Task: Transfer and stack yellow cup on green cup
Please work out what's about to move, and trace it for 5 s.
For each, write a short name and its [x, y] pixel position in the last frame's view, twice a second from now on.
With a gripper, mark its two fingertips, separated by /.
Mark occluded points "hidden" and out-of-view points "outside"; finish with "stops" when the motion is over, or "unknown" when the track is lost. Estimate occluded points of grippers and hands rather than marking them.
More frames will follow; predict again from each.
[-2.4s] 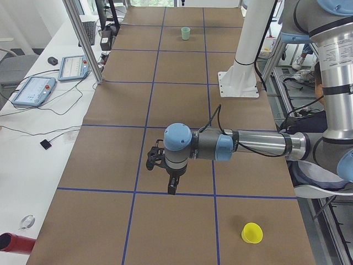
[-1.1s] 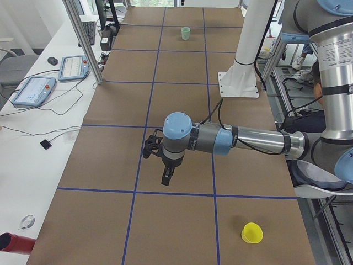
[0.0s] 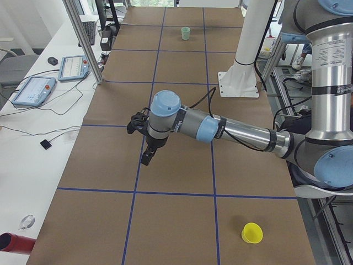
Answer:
robot's left gripper: [147, 164]/[157, 147] [147, 161]/[155, 143] [148, 158]/[155, 140] [157, 182]/[159, 164] [184, 219]/[174, 199] [216, 247]/[196, 229] [237, 263]/[210, 249] [230, 256]/[202, 252] [243, 234]/[218, 243] [243, 210]/[226, 227] [236, 206]/[223, 223]
robot's right gripper: [176, 5]/[175, 0] [175, 5]/[174, 0] [177, 6]/[175, 1] [180, 7]/[178, 3] [181, 8]/[180, 3] [183, 8]/[181, 4] [184, 8]/[182, 4] stops

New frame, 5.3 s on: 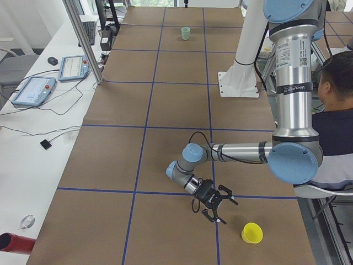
yellow cup: [252, 233] [252, 233] [252, 233] [252, 233] [252, 233] [252, 233] [252, 233] [253, 233] [255, 233] [257, 241] [260, 251]
robot's left gripper: [238, 205]/[227, 223] [239, 210]/[229, 228] [243, 212]/[234, 230] [247, 219]/[240, 238] [253, 224]/[247, 244] [256, 224]/[252, 245] [258, 224]/[255, 245] [259, 225]/[256, 244] [260, 228]/[258, 243] [269, 233]/[265, 249] [280, 245]/[273, 261]

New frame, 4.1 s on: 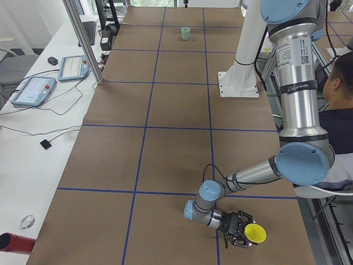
yellow cup: [255, 233] [258, 242] [261, 252] [258, 260] [233, 264] [198, 264] [177, 246] [163, 221] [151, 192] [147, 145] [150, 107]
robot's left gripper: [261, 228]/[258, 243] [270, 234]/[267, 250] [280, 247]/[273, 263] outside outside outside outside/[162, 263] [152, 236]/[149, 221] [146, 183]/[152, 171] [139, 128]/[149, 121] [153, 93]/[163, 90]
robot's right gripper: [185, 9]/[184, 5] [185, 9]/[183, 5] [184, 9]/[183, 5] [183, 8]/[181, 4] [182, 8]/[180, 4] [182, 8]/[180, 4] [182, 8]/[180, 4] [181, 8]/[179, 4] [179, 7]/[176, 3] [177, 6]/[173, 2] [173, 5]/[169, 3]

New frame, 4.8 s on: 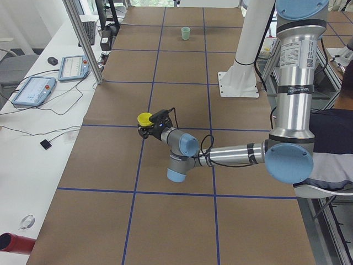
yellow cup: [146, 120] [154, 93] [162, 67] [167, 61] [171, 62] stops
robot's left gripper: [145, 108]/[156, 104] [157, 81]/[167, 78] [160, 68]/[170, 66] [163, 66]/[173, 66] [166, 66]/[176, 66] [167, 66]/[177, 66] [168, 66]/[178, 66] stops
robot's right gripper: [175, 5]/[172, 2] [169, 7]/[166, 6] [165, 23]/[163, 23] [170, 40]/[169, 39] [174, 51]/[174, 49] [173, 54]/[173, 52] [171, 57]/[171, 54] [172, 61]/[172, 58] [173, 64]/[173, 60] [174, 64]/[173, 61] [173, 64]/[173, 64]

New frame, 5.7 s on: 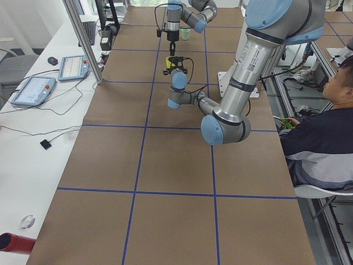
yellow cup: [171, 62] [163, 51] [156, 40] [150, 29] [153, 22] [156, 18] [162, 16] [170, 14] [179, 17] [183, 20] [185, 22]
robot's left gripper: [168, 69]/[181, 69] [165, 70]/[178, 69] [157, 76]/[169, 75] [145, 90]/[158, 87] [133, 108]/[145, 104] [125, 133]/[137, 124] [123, 154]/[133, 140] [133, 177]/[141, 160] [138, 182]/[145, 165] [139, 181]/[146, 163] [139, 179]/[146, 162]
robot's right gripper: [171, 61]/[171, 61] [158, 49]/[158, 49] [151, 36]/[151, 36] [149, 25]/[149, 25] [151, 18]/[150, 17] [155, 15]/[155, 15] [160, 13]/[160, 13] [168, 13]/[168, 13] [178, 13]/[177, 13] [183, 19]/[183, 19] [184, 21]/[184, 21]

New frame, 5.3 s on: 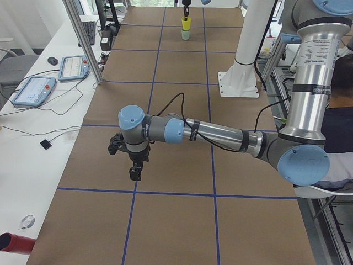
yellow cup: [186, 24] [186, 26] [186, 29] stops
robot's left gripper: [139, 179]/[146, 162] [139, 179]/[146, 162] [140, 180]/[147, 163] [142, 182]/[149, 164] [147, 188]/[154, 170] [154, 197]/[161, 178] [156, 196]/[160, 175] [157, 196]/[161, 175] [158, 197]/[162, 176] stops
robot's right gripper: [185, 22]/[185, 22] [184, 22]/[184, 22] [184, 24]/[183, 22] [183, 22]/[181, 18] [180, 14]/[179, 10] [182, 8]/[180, 4] [184, 9]/[184, 4] stops

